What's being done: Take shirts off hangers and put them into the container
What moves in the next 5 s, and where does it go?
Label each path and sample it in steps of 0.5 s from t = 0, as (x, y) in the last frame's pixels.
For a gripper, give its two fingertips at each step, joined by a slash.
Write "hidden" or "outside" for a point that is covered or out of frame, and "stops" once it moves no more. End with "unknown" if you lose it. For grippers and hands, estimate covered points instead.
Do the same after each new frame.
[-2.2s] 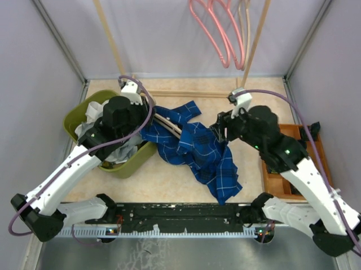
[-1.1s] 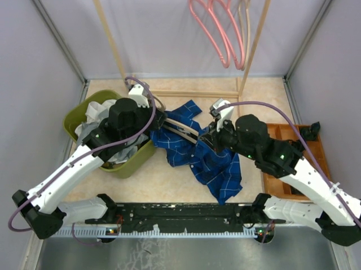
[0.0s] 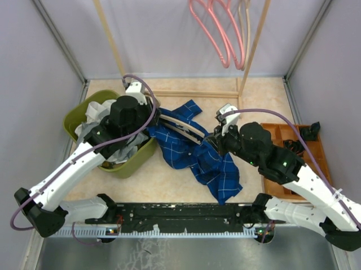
beige hanger: (174, 123) (165, 122) (165, 124) (167, 125) (180, 118) (190, 117) (199, 117) (213, 107) (202, 85) (192, 68) (195, 40)
robot's left gripper: (155, 110)/(158, 110) (147, 108)/(150, 107) (149, 108)/(152, 108) (152, 110)/(155, 110) (147, 110)/(162, 110) (150, 111)/(167, 113) (157, 114)/(157, 114) (154, 115)/(154, 115) (176, 128)/(176, 128) (167, 126)/(177, 133) (160, 125)/(173, 131)
robot's right gripper: (208, 136)/(209, 135) (219, 149)/(223, 147) (203, 148)/(216, 136) (192, 153)/(200, 142) (208, 139)/(209, 138) (224, 138)/(225, 138) (237, 139)/(238, 139) (260, 137)/(260, 136) (237, 120)/(238, 120) (216, 100)/(217, 99) (212, 68)/(213, 67)

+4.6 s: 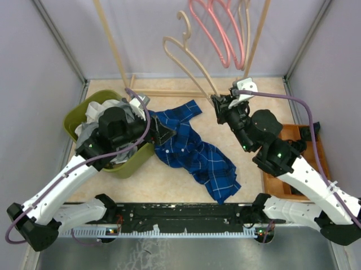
blue plaid shirt: (193, 150) (193, 149) (193, 149) (193, 149) (193, 149) (193, 149) (192, 150) (186, 140) (159, 118) (105, 109) (104, 116)
beige hanger: (190, 64) (197, 31) (188, 24) (186, 26) (189, 26) (188, 29) stops
robot's left gripper: (164, 125)/(175, 132) (160, 125)/(173, 131) (157, 125)/(172, 132) (156, 125)/(171, 132) (164, 127)/(179, 133) (189, 137)/(205, 146) (186, 155)/(197, 161) (186, 144)/(186, 144) (130, 105)/(130, 105) (83, 101)/(83, 101) (85, 111)/(101, 108)
robot's right gripper: (214, 94)/(215, 94) (215, 61)/(216, 61) (204, 51)/(206, 51) (200, 52)/(202, 52) (202, 89)/(222, 81) (220, 125)/(238, 122) (223, 131)/(240, 131) (221, 131)/(239, 132) (220, 132)/(238, 133) (218, 131)/(236, 133) (217, 132)/(235, 133)

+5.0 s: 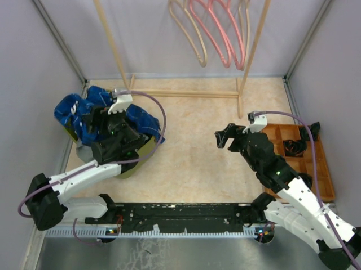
blue plaid shirt: (104, 116) (108, 125) (112, 128) (116, 129) (122, 133) (125, 134) (126, 135) (128, 137) (126, 136) (119, 129) (113, 119)
robot's left gripper: (84, 114)/(104, 111) (111, 126)/(135, 123) (141, 127)/(168, 125) (140, 136)/(167, 138) (158, 161)/(183, 171) (152, 152)/(179, 165) (183, 133)/(210, 148) (148, 99)/(169, 108) (127, 130)/(149, 131) (115, 128)/(115, 128) (103, 119)/(103, 119)
robot's right gripper: (217, 132)/(235, 133) (215, 131)/(232, 132) (213, 131)/(231, 132) (211, 132)/(228, 130) (207, 134)/(223, 131) (205, 136)/(220, 132) (205, 136)/(221, 132) (207, 135)/(224, 132) (206, 136)/(223, 134) (207, 137)/(224, 134) (197, 139)/(211, 134)

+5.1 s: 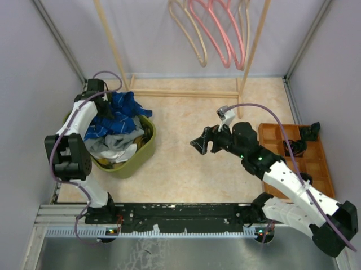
blue plaid shirt: (112, 116) (110, 117) (108, 118) (106, 118) (106, 120) (97, 122) (88, 124) (93, 127) (105, 130) (105, 129) (108, 127)
robot's left gripper: (108, 125)/(109, 125) (91, 108)/(109, 105) (124, 97)/(142, 98) (125, 100)/(132, 101) (135, 101)/(135, 101) (108, 96)/(108, 96) (82, 97)/(82, 97) (95, 89)/(95, 89) (124, 123)/(124, 123) (114, 119)/(130, 113) (74, 118)/(94, 105)
robot's right gripper: (191, 142)/(205, 136) (193, 142)/(208, 134) (195, 142)/(211, 135) (198, 143)/(214, 136) (199, 143)/(215, 137) (200, 145)/(216, 138) (199, 145)/(216, 139) (199, 145)/(215, 139) stops

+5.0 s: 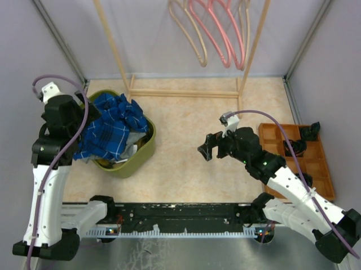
blue plaid shirt: (108, 127) (109, 126) (110, 125) (112, 123) (125, 126) (130, 128) (139, 129) stops
green plastic bin: (110, 133) (110, 133) (110, 133) (110, 133) (110, 133) (114, 133) (124, 135) (127, 135) stops
robot's left gripper: (73, 120)/(93, 107) (71, 146)/(87, 128) (92, 147)/(101, 138) (104, 130)/(104, 129) (125, 140)/(126, 140) (132, 141)/(132, 140) (142, 144)/(145, 143) (132, 136)/(141, 132) (124, 124)/(138, 120) (131, 141)/(144, 136) (119, 124)/(136, 119)
robot's right gripper: (198, 148)/(216, 140) (198, 147)/(215, 140) (205, 140)/(223, 139) (208, 136)/(227, 136) stops

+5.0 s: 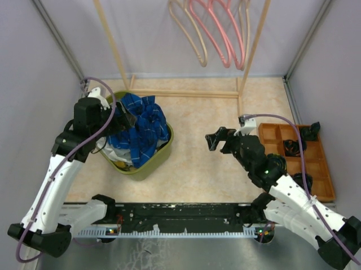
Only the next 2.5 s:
blue plaid shirt: (140, 129) (139, 129) (138, 131) (137, 133) (138, 136) (137, 136)
robot's left gripper: (118, 123)/(135, 118) (117, 118)/(134, 113) (138, 95)/(156, 92) (144, 109)/(145, 109) (140, 127)/(140, 127) (131, 121)/(148, 119)
robot's right gripper: (207, 135)/(225, 135) (208, 138)/(227, 137) (211, 137)/(230, 136) (213, 138)/(232, 137) (212, 138)/(231, 137) (219, 133)/(240, 131)

